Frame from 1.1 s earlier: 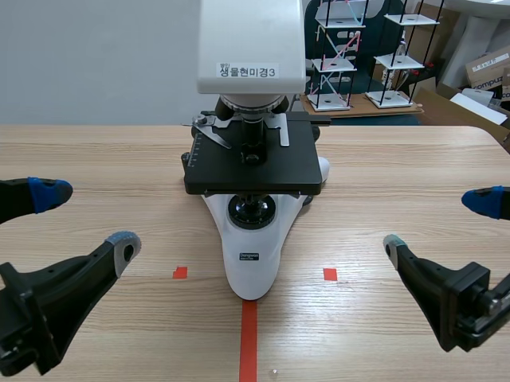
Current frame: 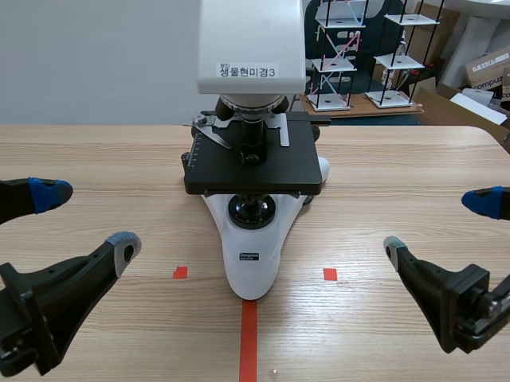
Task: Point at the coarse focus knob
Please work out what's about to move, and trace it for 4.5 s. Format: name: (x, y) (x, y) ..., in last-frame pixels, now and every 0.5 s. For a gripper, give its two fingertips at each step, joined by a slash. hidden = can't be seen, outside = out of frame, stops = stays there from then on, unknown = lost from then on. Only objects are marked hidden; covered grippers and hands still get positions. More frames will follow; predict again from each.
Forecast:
robot's right gripper: (403, 244)/(478, 202) (436, 180)/(457, 164) (445, 64)/(447, 62) (405, 30)/(405, 29) (367, 32)/(367, 32) (352, 53)/(352, 52) stops

